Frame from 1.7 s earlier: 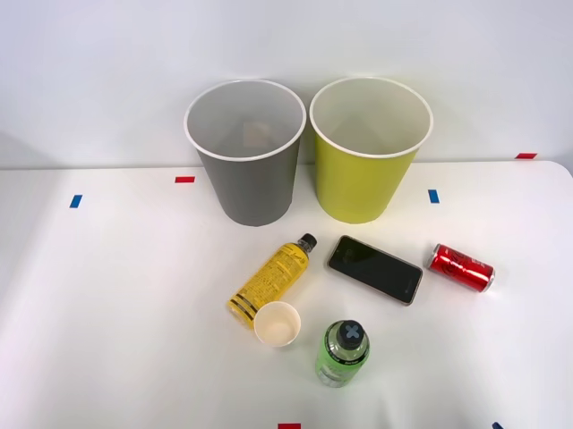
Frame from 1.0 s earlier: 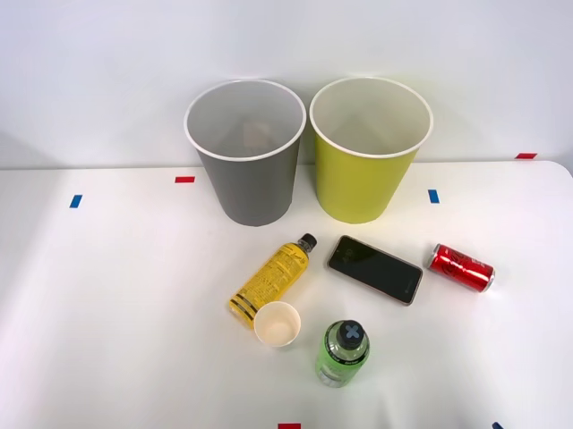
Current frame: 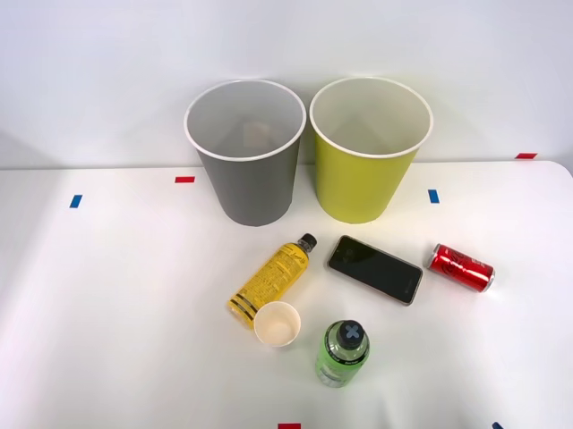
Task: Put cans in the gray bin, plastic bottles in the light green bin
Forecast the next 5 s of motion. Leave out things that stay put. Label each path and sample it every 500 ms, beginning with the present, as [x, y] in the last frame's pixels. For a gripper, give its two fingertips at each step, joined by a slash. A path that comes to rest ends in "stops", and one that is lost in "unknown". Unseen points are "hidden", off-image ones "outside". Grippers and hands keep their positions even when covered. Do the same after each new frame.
robot's right gripper: outside outside outside/[494, 417] [427, 389]/[494, 366] [448, 347]/[509, 311] [459, 316]/[511, 271] [468, 292]/[504, 240] [464, 288]/[494, 238] [460, 286]/[485, 238] [446, 282]/[471, 237] [438, 282]/[460, 239]

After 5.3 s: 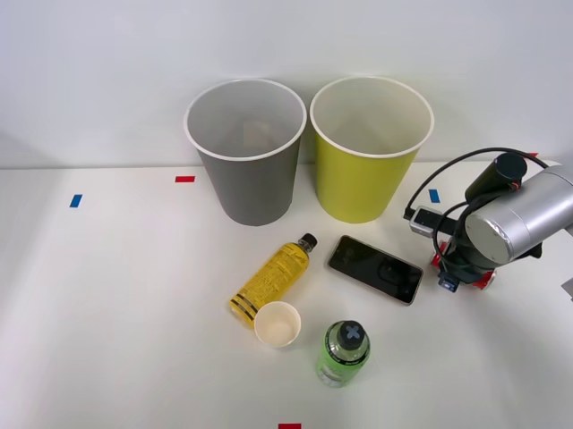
red soda can: [463, 265] [464, 263] [463, 260] [447, 250] [410, 227] [352, 172] [292, 117] [257, 101] [232, 100] [233, 137] hidden
robot's right gripper: [441, 278]/[458, 244] [450, 262]/[451, 260] [449, 257]/[449, 257] [437, 245]/[437, 244] [398, 229]/[399, 228] [338, 156]/[339, 156] [268, 99]/[269, 99] [225, 82]/[226, 82] [220, 79]/[223, 77] [210, 84]/[248, 59] [240, 88]/[284, 56]

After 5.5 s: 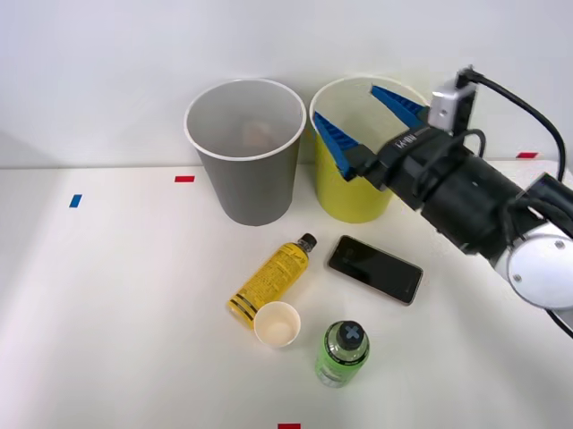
robot's right gripper: [318, 116]/[371, 92] [402, 177]/[465, 158] [437, 231]/[503, 230] [450, 253]/[518, 257] [455, 258]/[526, 265] [453, 267]/[519, 274] [447, 304]/[517, 307] [444, 355]/[519, 346] [425, 392]/[496, 374] [422, 402]/[492, 382] [424, 407]/[494, 386]

